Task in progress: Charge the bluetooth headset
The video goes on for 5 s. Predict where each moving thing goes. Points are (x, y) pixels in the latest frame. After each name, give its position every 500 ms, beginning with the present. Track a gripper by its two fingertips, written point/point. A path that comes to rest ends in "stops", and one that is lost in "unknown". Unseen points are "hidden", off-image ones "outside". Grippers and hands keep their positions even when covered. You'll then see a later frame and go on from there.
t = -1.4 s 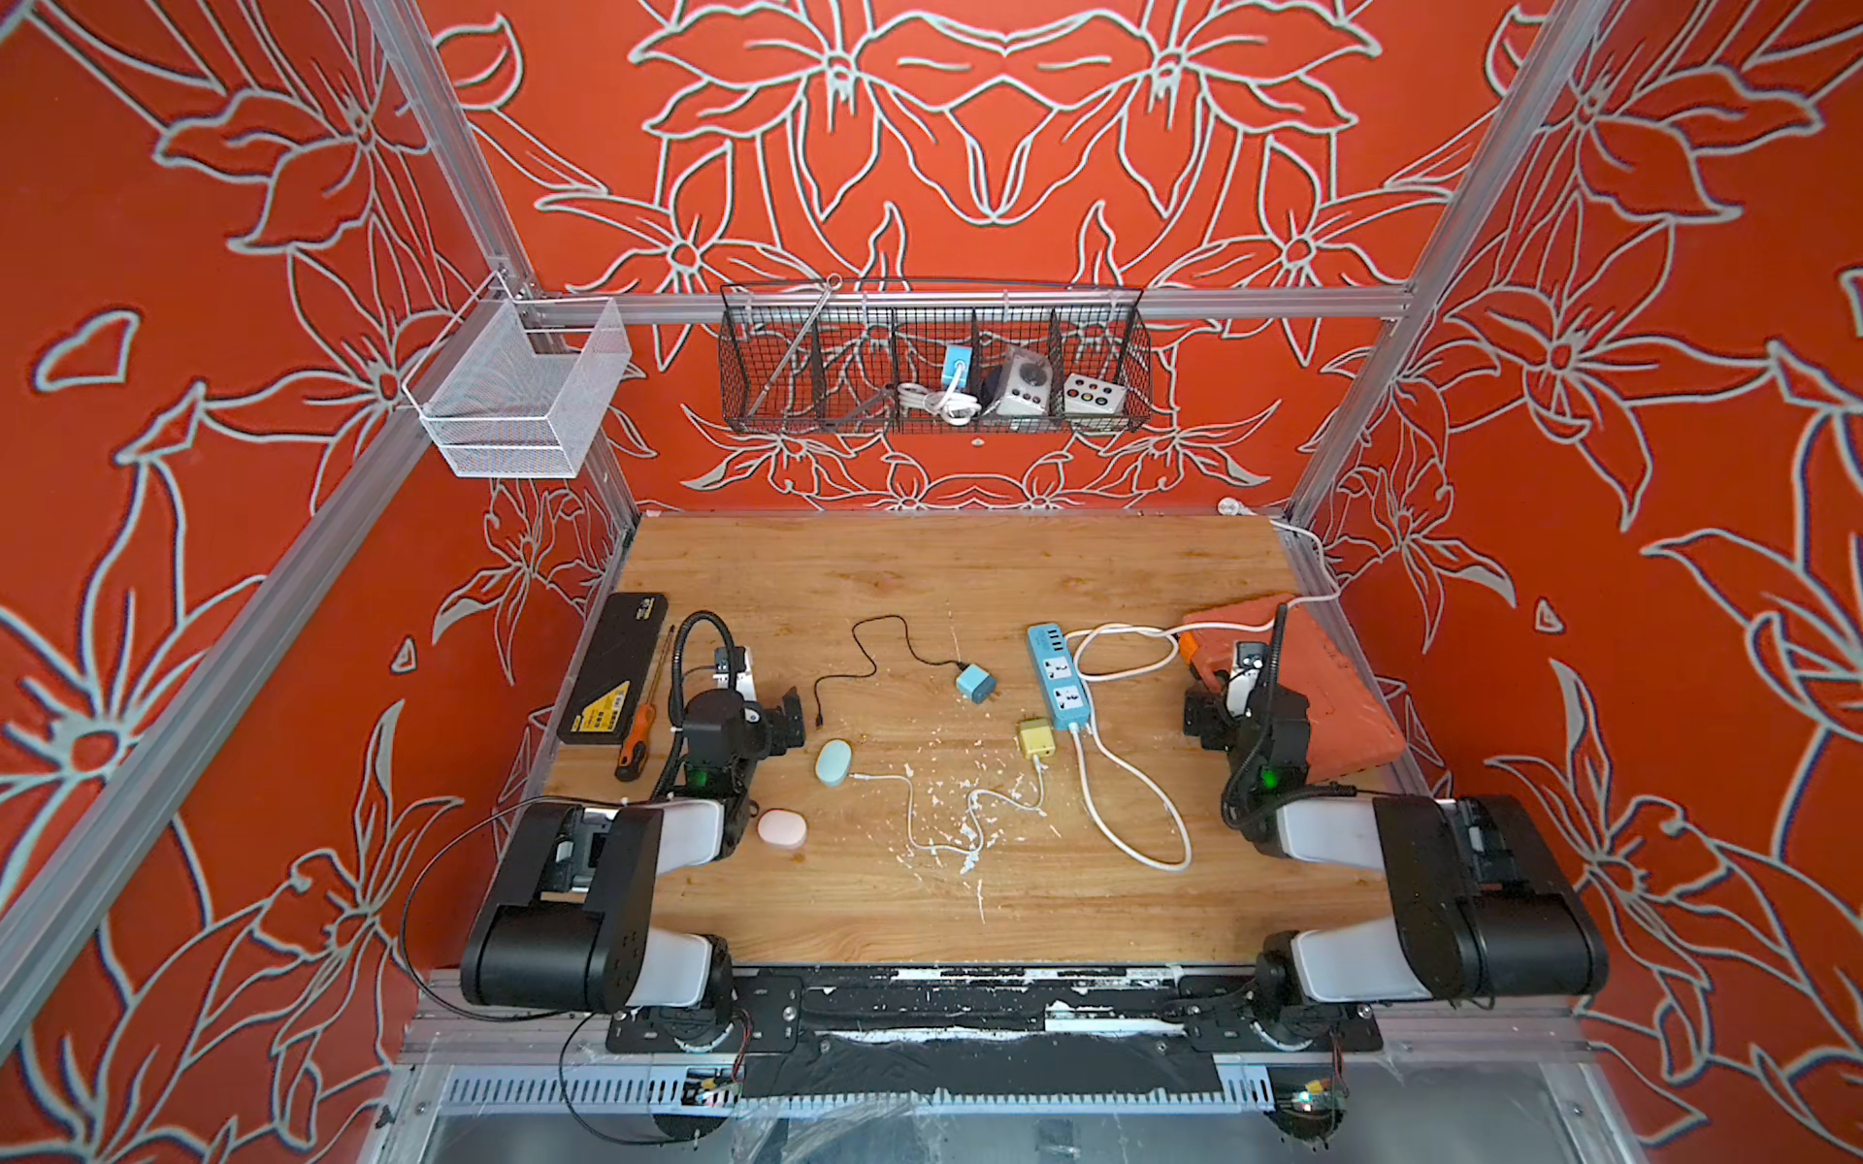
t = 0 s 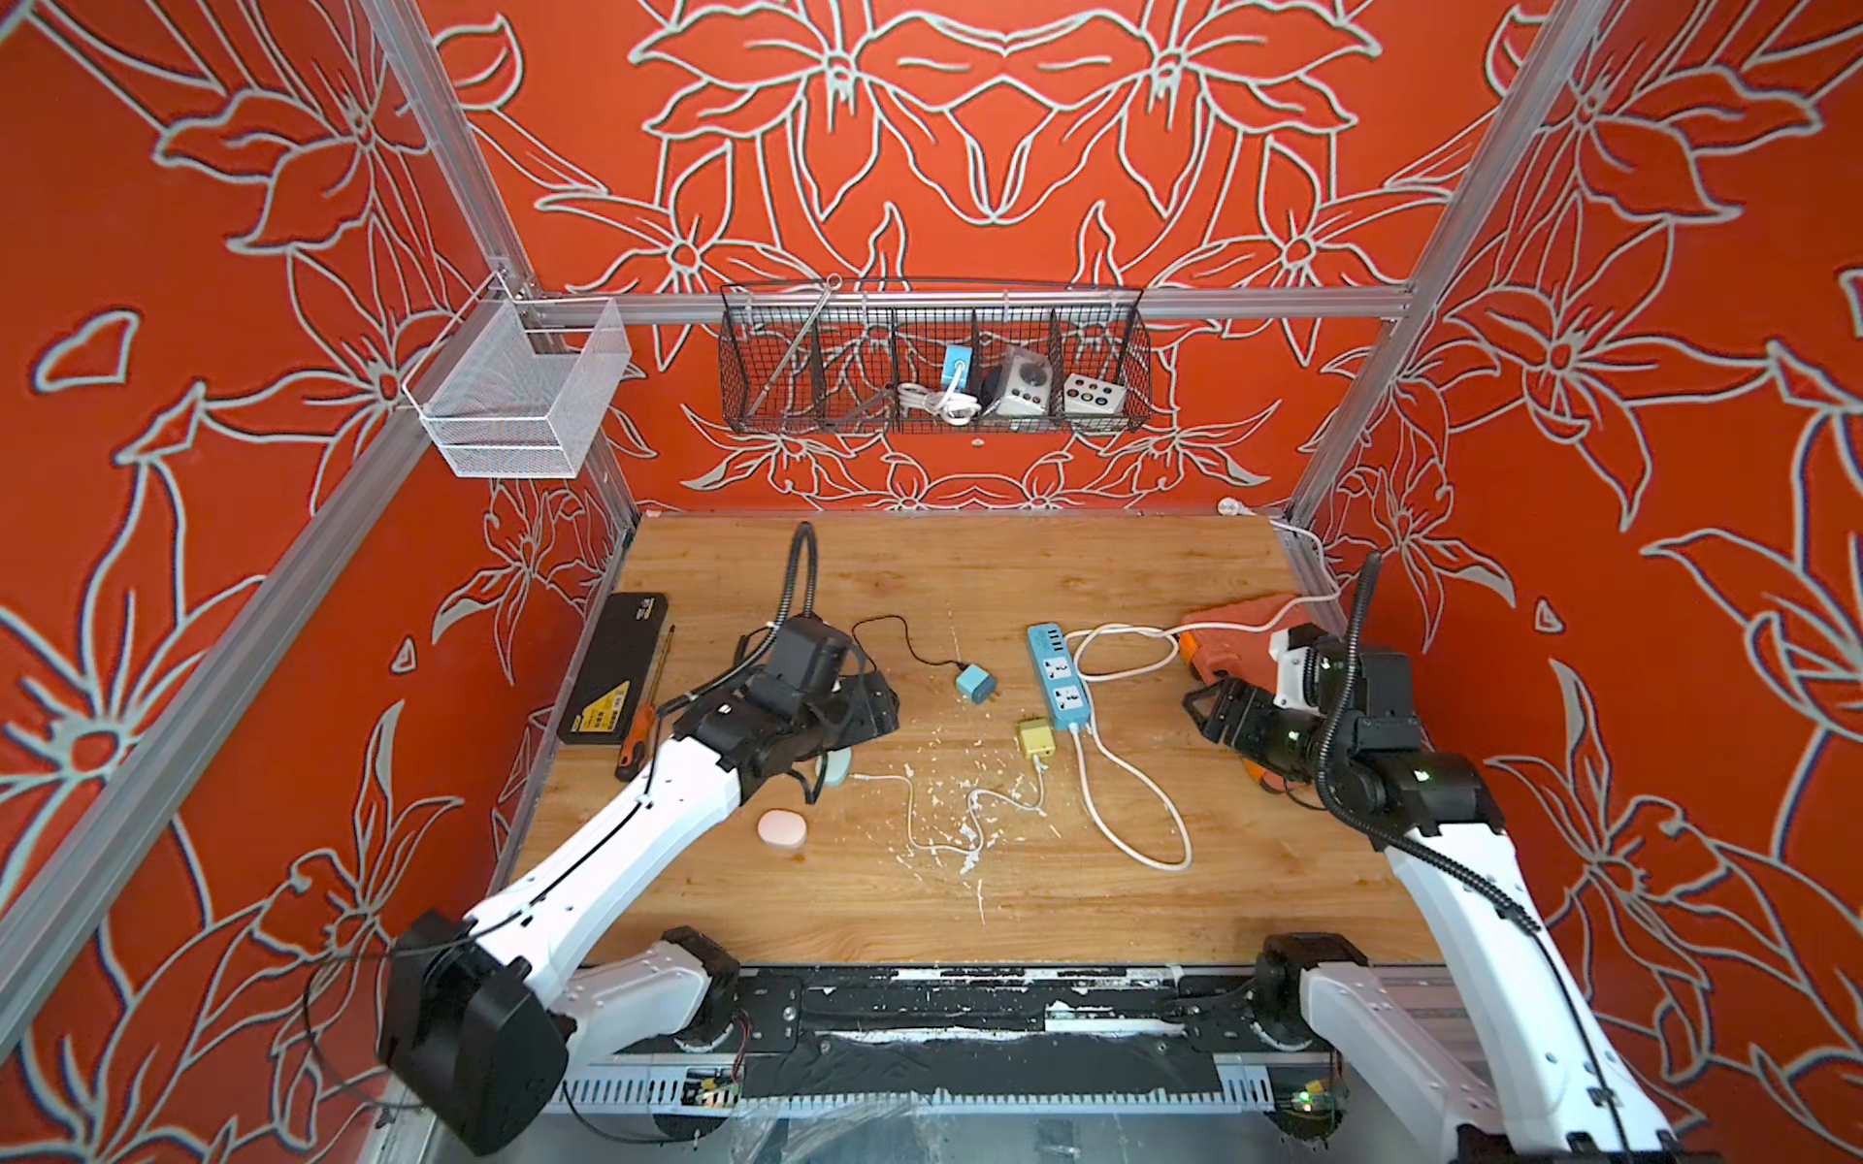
yellow charger plug: (1036, 736) (1036, 736) (1036, 736) (1036, 736) hidden hidden hidden (984, 681) (993, 674) stops
white charging cable: (978, 797) (978, 797) (978, 797) (978, 797) (976, 797) (945, 807) (940, 776) (947, 759) (970, 754) stops
robot's left gripper: (840, 720)/(896, 700) (931, 724)/(994, 712) (989, 730)/(1047, 721) (1008, 734)/(1059, 728) (1007, 745)/(1050, 741) (996, 748)/(1024, 745) (985, 705)/(1014, 699) (976, 677)/(1004, 665) (985, 676)/(1010, 659) stops
robot's right gripper: (1187, 700)/(1234, 725) (1183, 736)/(1232, 761) (1183, 750)/(1233, 774) (1183, 754)/(1232, 778) (1181, 757)/(1231, 781) (1180, 761)/(1229, 785) (1166, 766)/(1200, 782) (1125, 737)/(1159, 742) (1064, 702)/(1102, 696) (1016, 692)/(1056, 678) (995, 682)/(1035, 663)

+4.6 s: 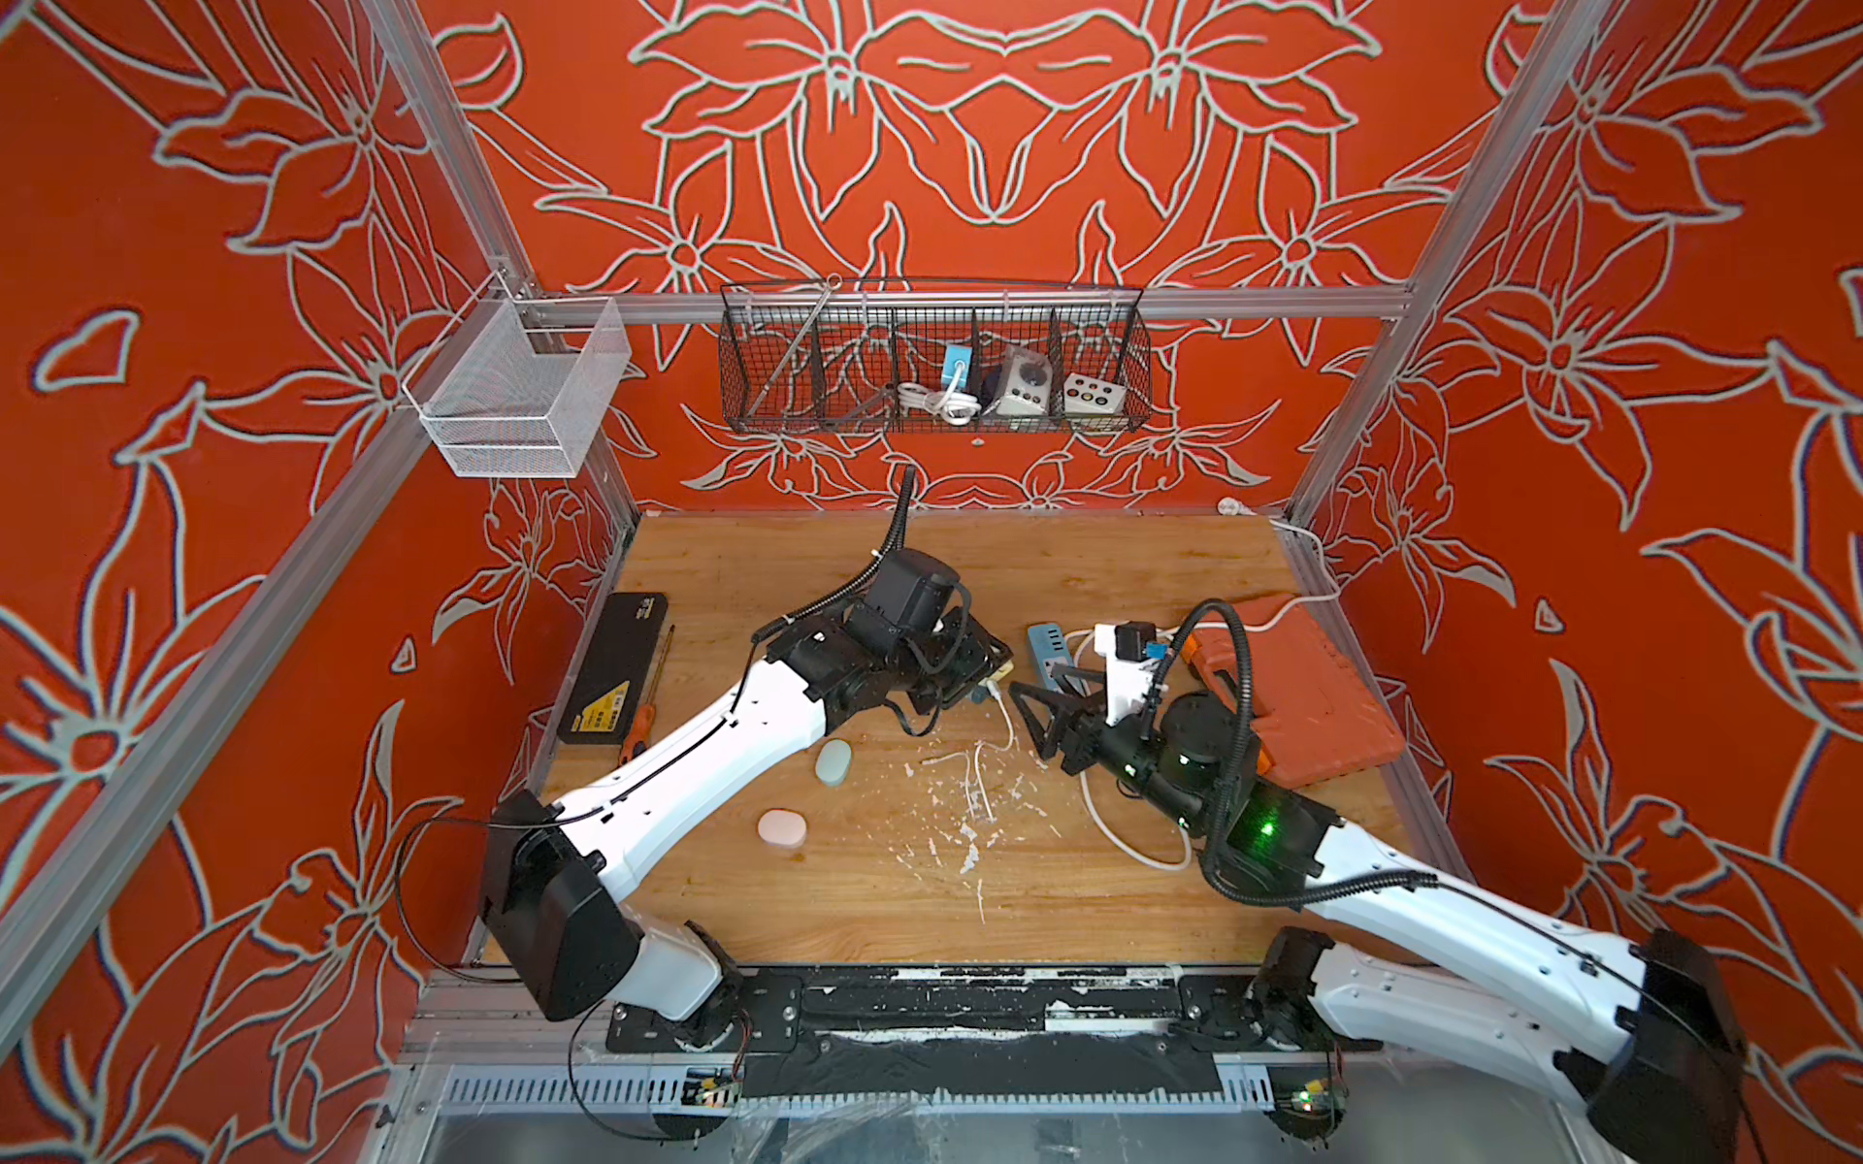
white charging cable: (981, 754) (984, 757) (987, 760) (987, 762) (993, 774) (990, 769) (987, 763) (984, 761) (981, 760) (992, 757) (1022, 757)
robot's left gripper: (985, 673)/(1007, 654) (988, 670)/(1009, 648) (987, 676)/(1006, 653) (986, 673)/(1003, 649) (984, 676)/(1000, 652) (971, 669)/(987, 645) (970, 662)/(986, 638) (970, 661)/(985, 636) (970, 669)/(987, 640) (955, 671)/(984, 628) (900, 723)/(945, 706)
robot's right gripper: (1012, 686)/(1052, 670) (992, 680)/(1032, 662) (982, 676)/(1017, 662) (974, 670)/(1008, 659) (973, 667)/(1001, 658) (964, 673)/(1003, 662) (963, 664)/(993, 658) (957, 659)/(978, 655) (959, 662)/(974, 659) (969, 665)/(985, 662) (1011, 655)/(1028, 653)

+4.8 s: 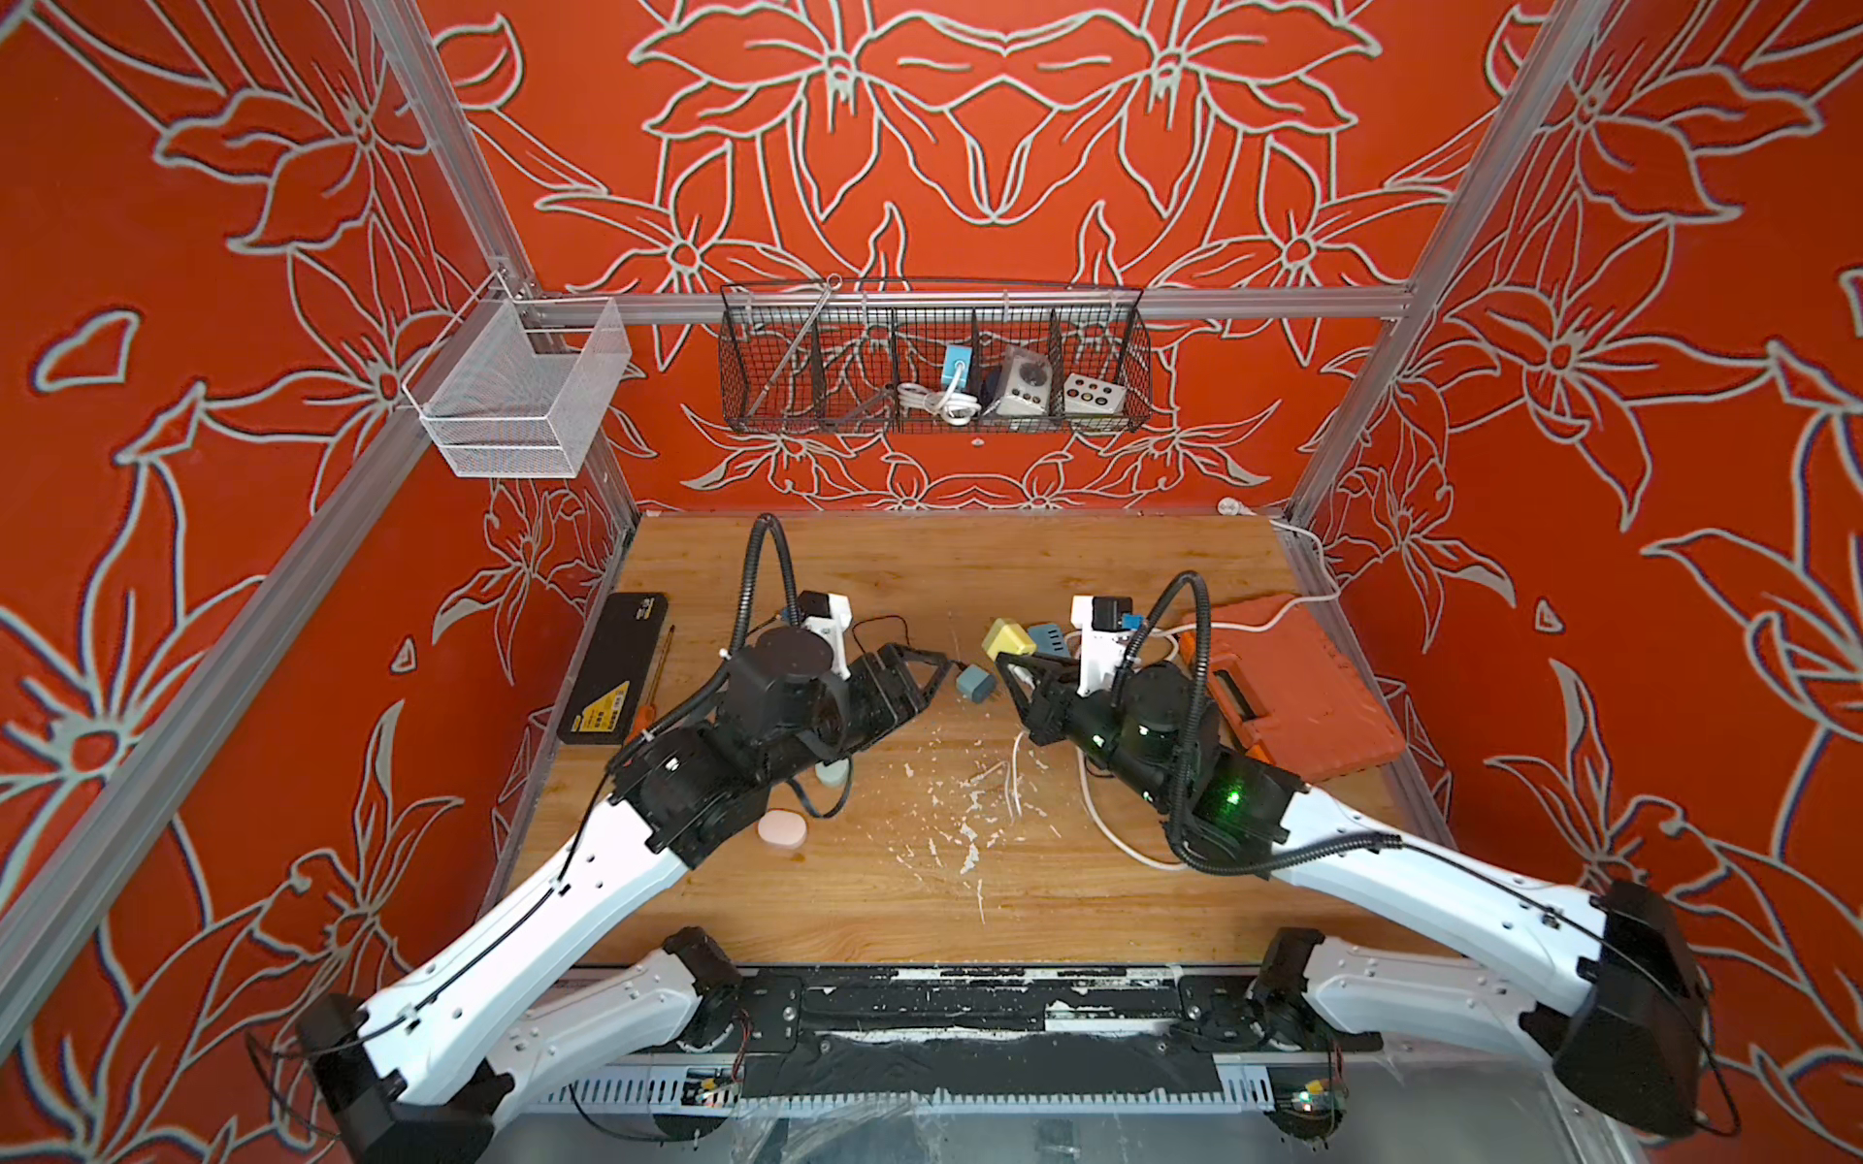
yellow charger plug: (1007, 640) (1024, 634) (1030, 633) (1039, 631) (1062, 621) (1077, 611) hidden hidden hidden hidden hidden
white charging cable: (1016, 757) (1031, 757) (1036, 757) (1048, 748) (1031, 732) (1016, 723) (1030, 715) (1074, 698) (1072, 698) (1068, 698) (1052, 694)
robot's left gripper: (909, 688)/(947, 661) (939, 781)/(995, 790) (988, 776)/(1050, 817) (1015, 745)/(1059, 769) (984, 763)/(994, 768) (957, 768)/(962, 771) (959, 754)/(965, 758) (948, 752)/(990, 780) (1009, 737)/(1066, 773) (1056, 720)/(1081, 734) (1027, 728)/(1029, 729)
robot's right gripper: (999, 657)/(1015, 655) (1020, 650)/(1036, 650) (1023, 649)/(1039, 650) (1031, 646)/(1046, 648) (1051, 636)/(1068, 639) (1063, 622)/(1084, 624) stops

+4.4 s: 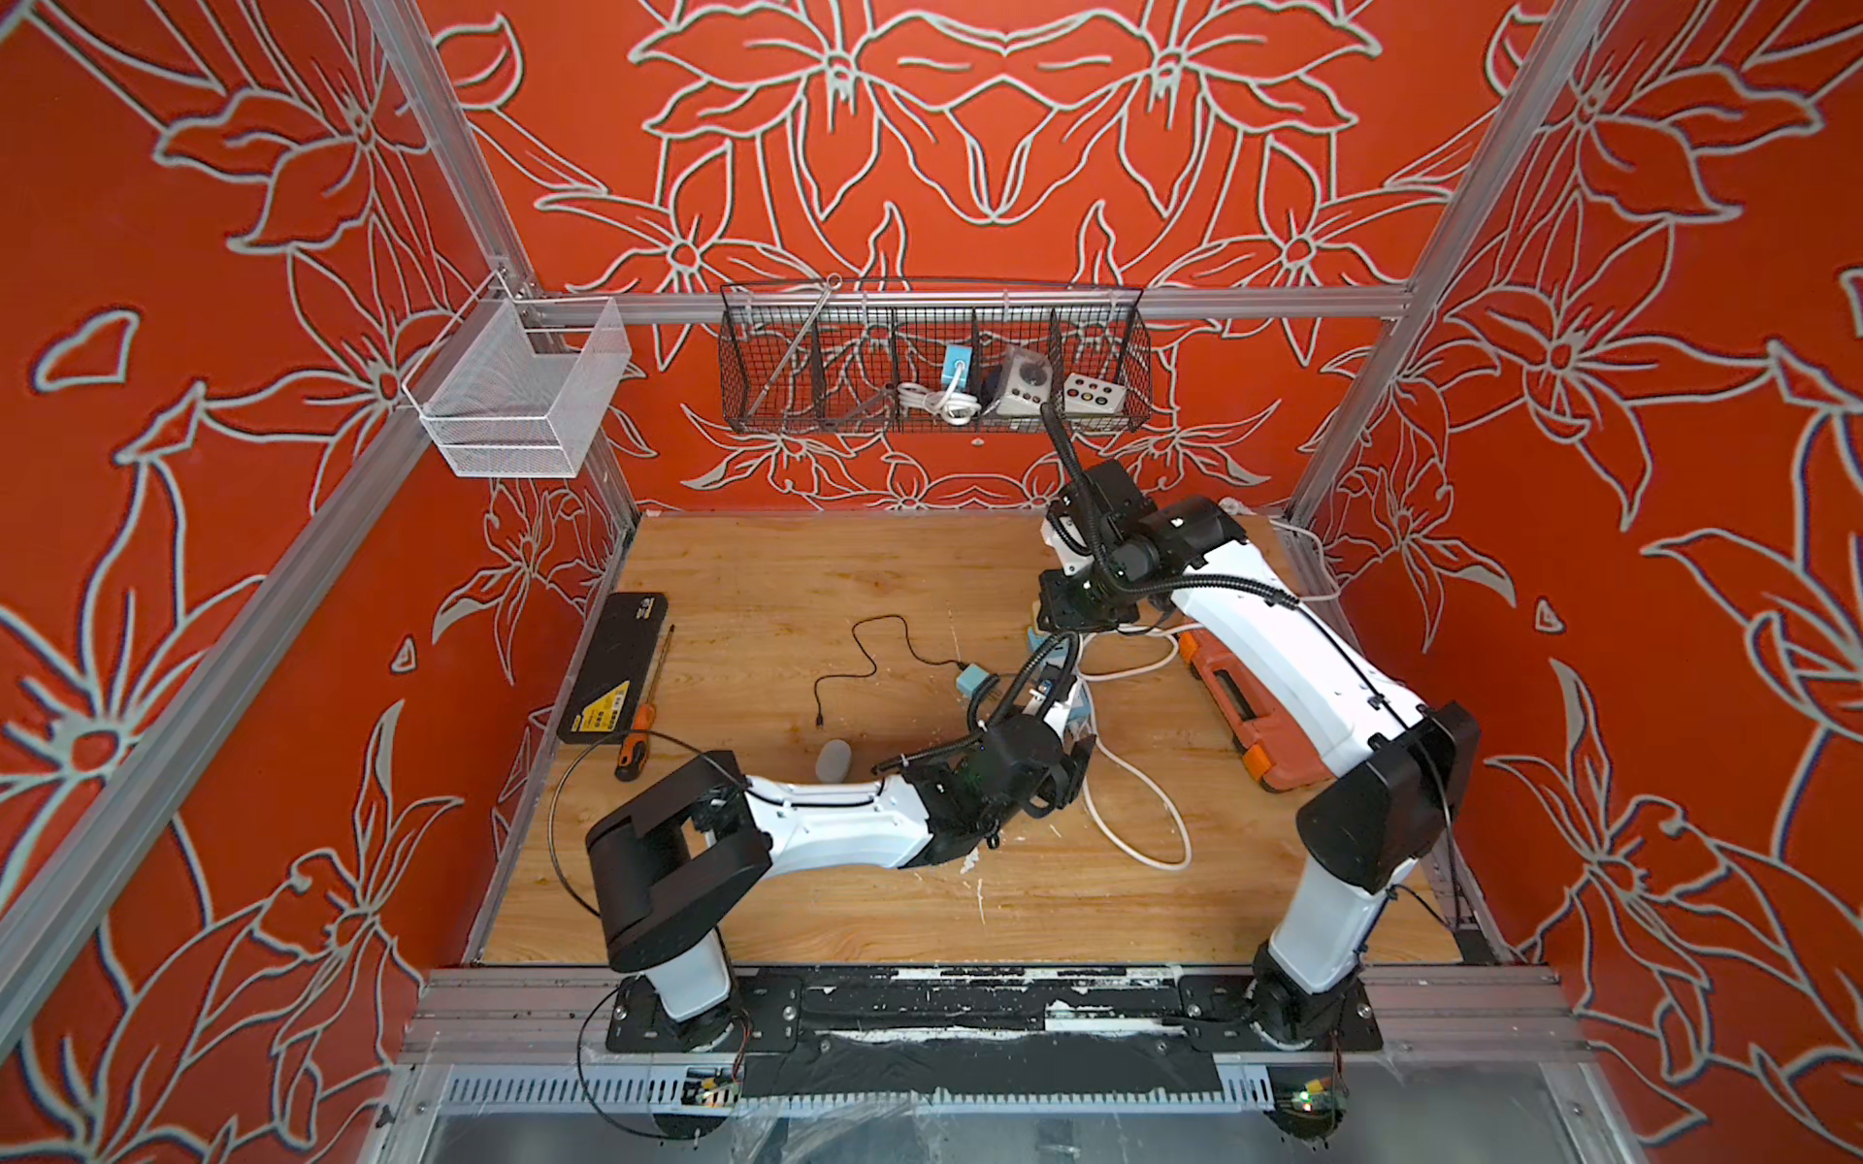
white charging cable: (1071, 698) (1055, 695) (1039, 692) stops
robot's left gripper: (1050, 714)/(1092, 738) (1033, 732)/(1035, 733) (1019, 714)/(1020, 715) (1003, 722)/(1005, 723) stops
robot's right gripper: (1042, 623)/(1062, 622) (1054, 619)/(1074, 617) (1065, 631)/(1084, 627) (1062, 646)/(1080, 642) (1056, 659)/(1074, 655) stops

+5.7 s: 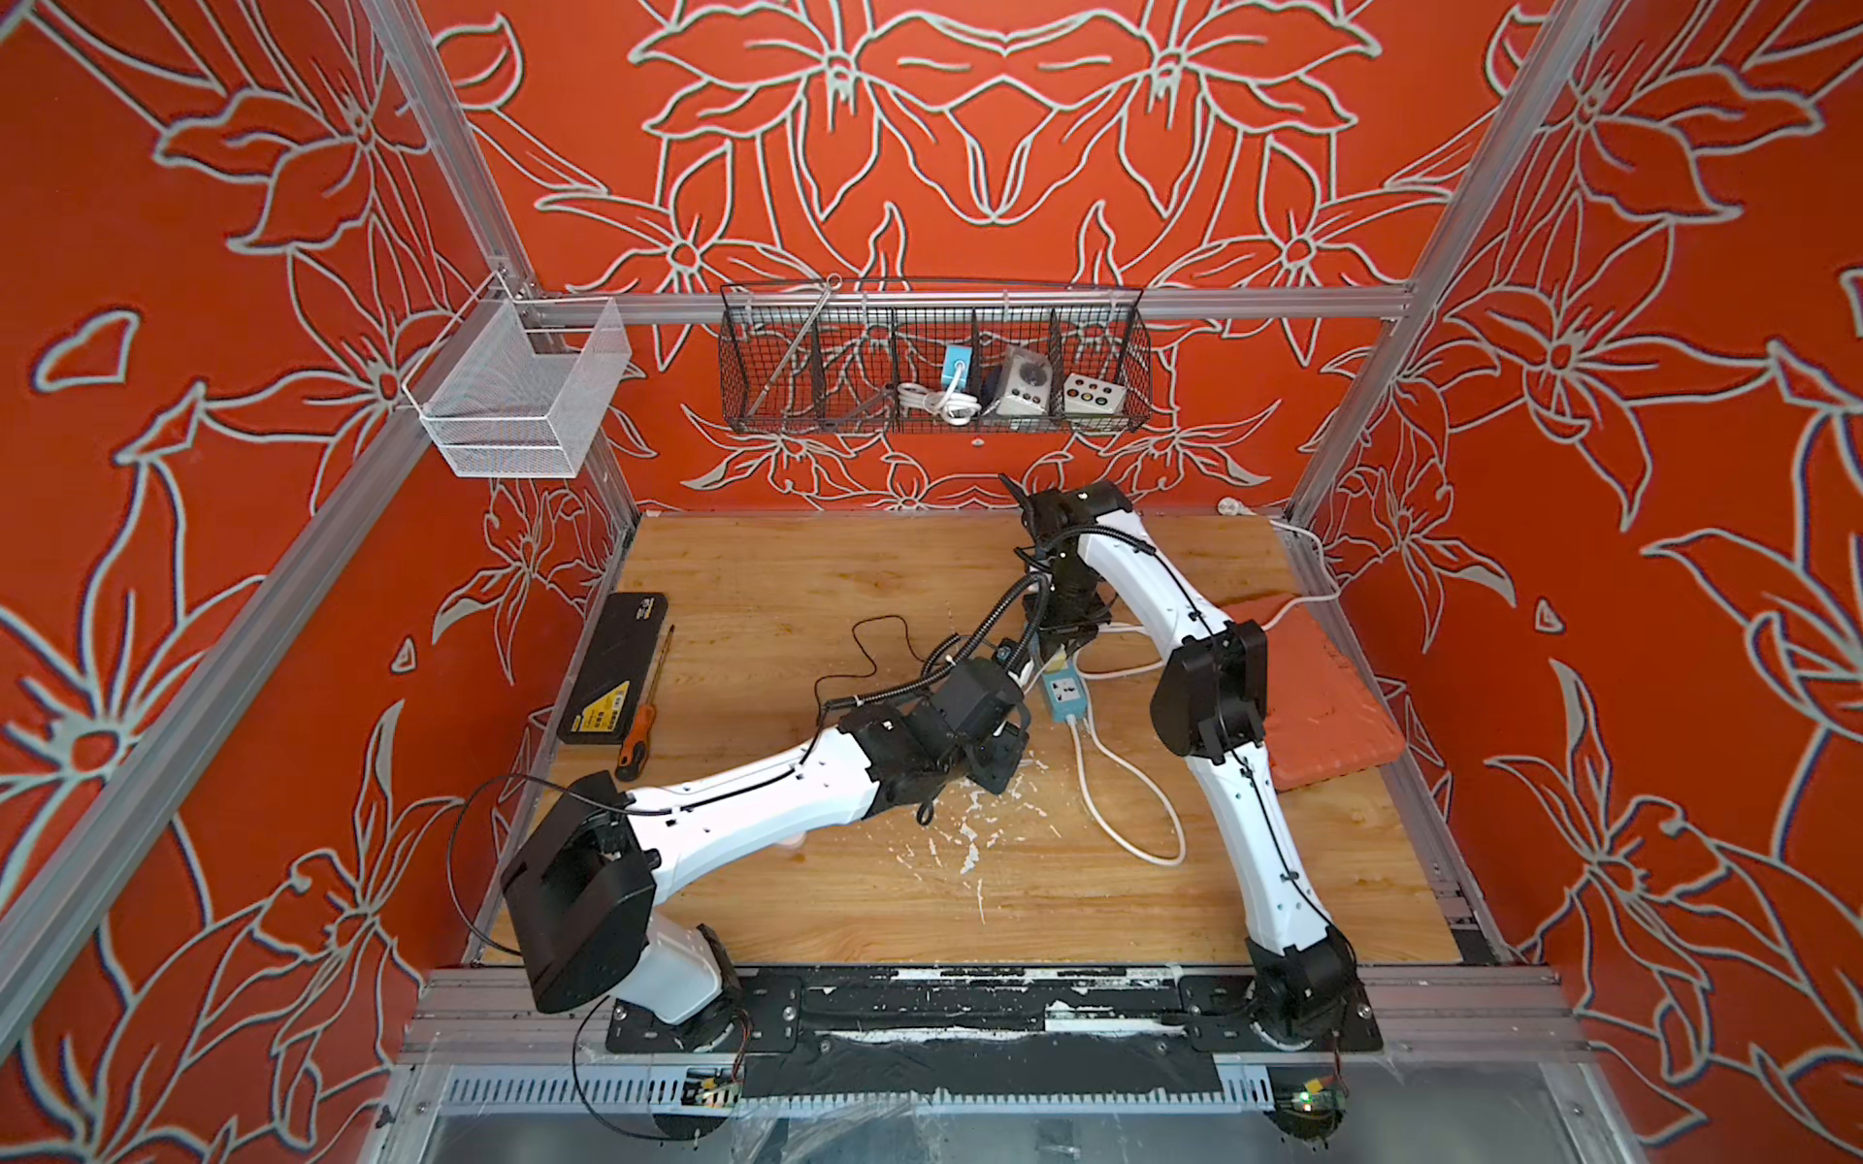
white charging cable: (1025, 690) (1025, 690) (1025, 690) (1025, 690) (1025, 690) (1025, 691) (1024, 695) (1022, 703) (1013, 727) (1001, 727) (994, 730)
robot's right gripper: (1048, 659)/(1066, 656) (1044, 665)/(1061, 662) (1041, 664)/(1059, 660) (1042, 659)/(1060, 656) (1044, 657)/(1061, 653) (1042, 655)/(1065, 650) (1045, 628)/(1073, 622) (1091, 636)/(1120, 632) (1047, 752)/(1078, 741) (1022, 765)/(1050, 739) (1002, 775)/(1021, 750)

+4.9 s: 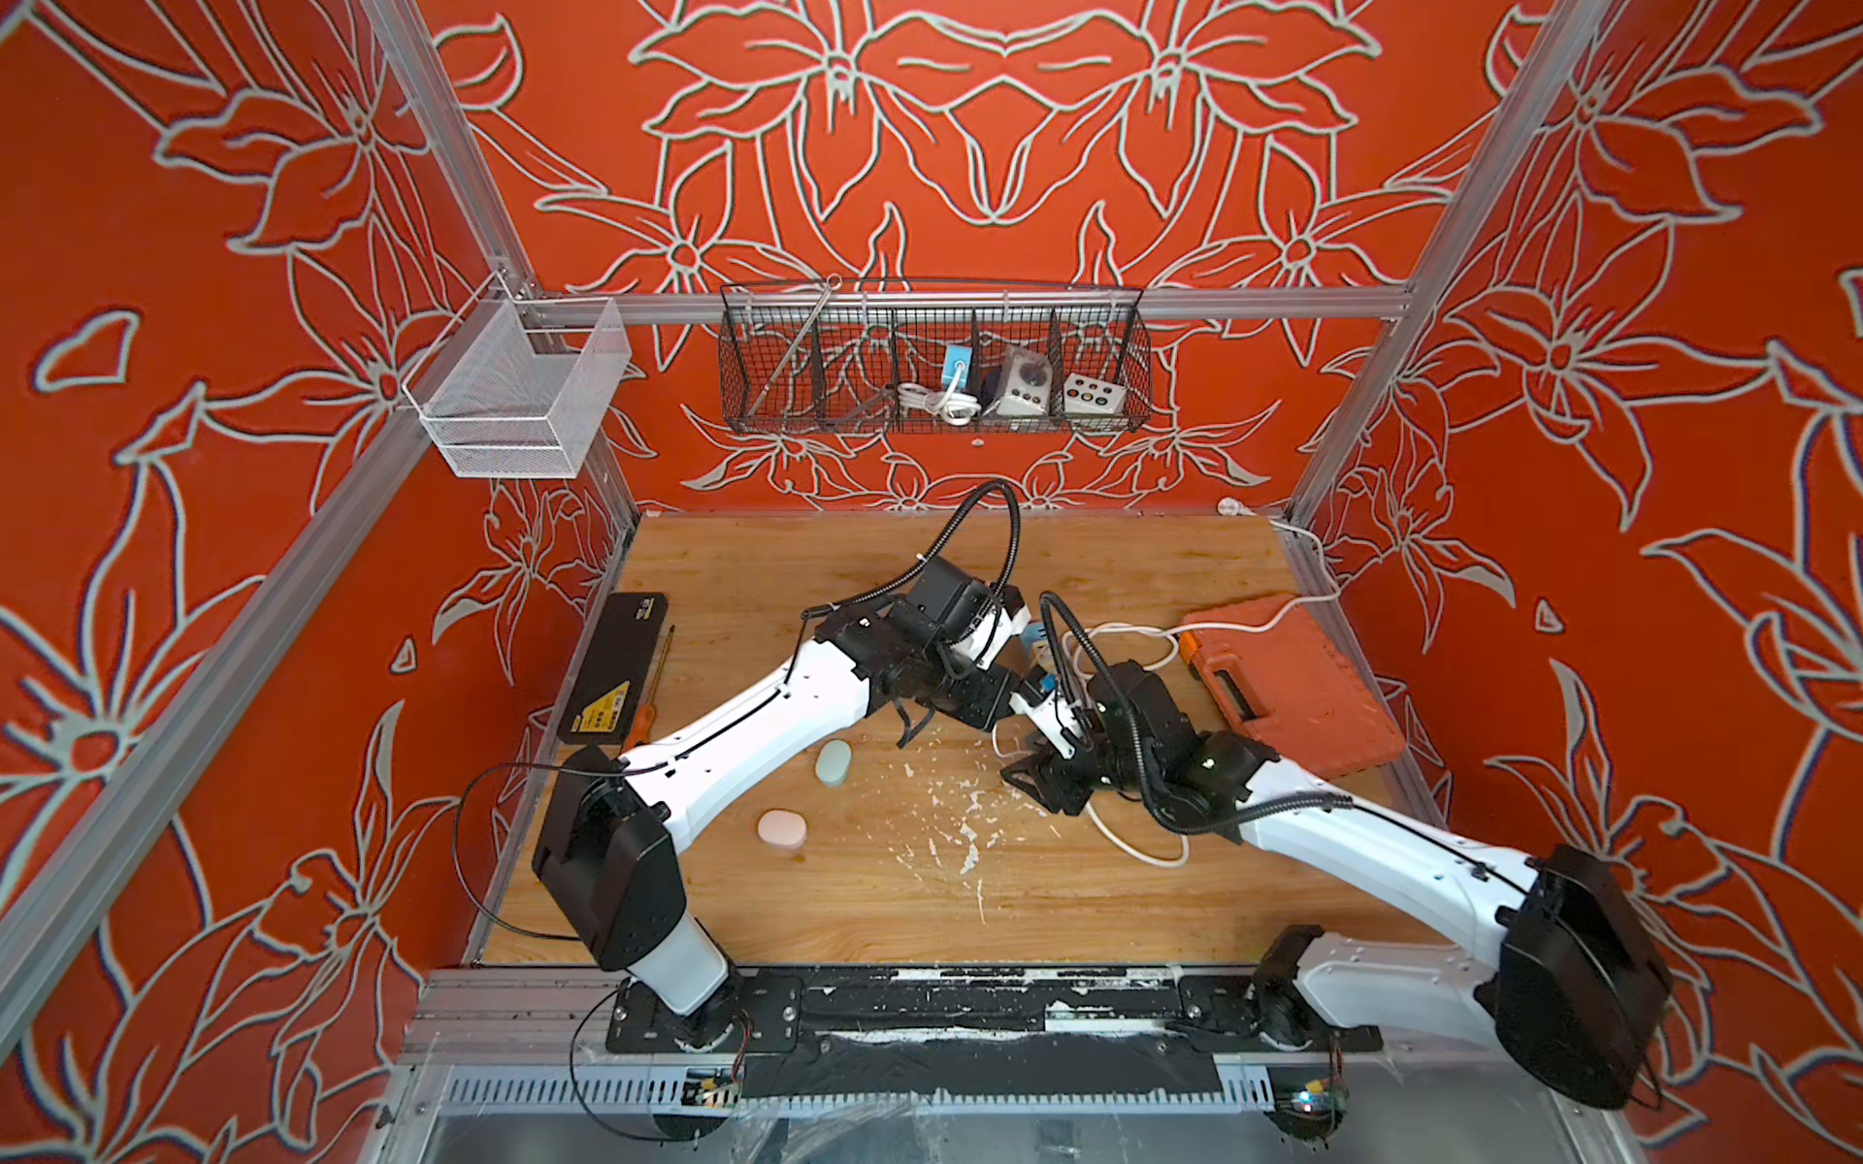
robot's left gripper: (1013, 709)/(1015, 709) (1008, 705)/(1010, 705) (955, 692)/(997, 705) (866, 744)/(915, 741) (916, 749)/(952, 727) (948, 737)/(970, 716) (955, 719)/(955, 718) (923, 700)/(924, 700) (920, 693)/(922, 693) (937, 689)/(938, 689) (936, 691)/(938, 691)
robot's right gripper: (1003, 775)/(1024, 746) (1007, 762)/(1008, 760) (1001, 747)/(1002, 746) (992, 730)/(993, 729) (989, 714)/(989, 713) (983, 710)/(985, 709) (985, 719)/(986, 718) (1011, 763)/(1024, 749) (1009, 749)/(1023, 728) (969, 730)/(984, 705) (971, 732)/(981, 705)

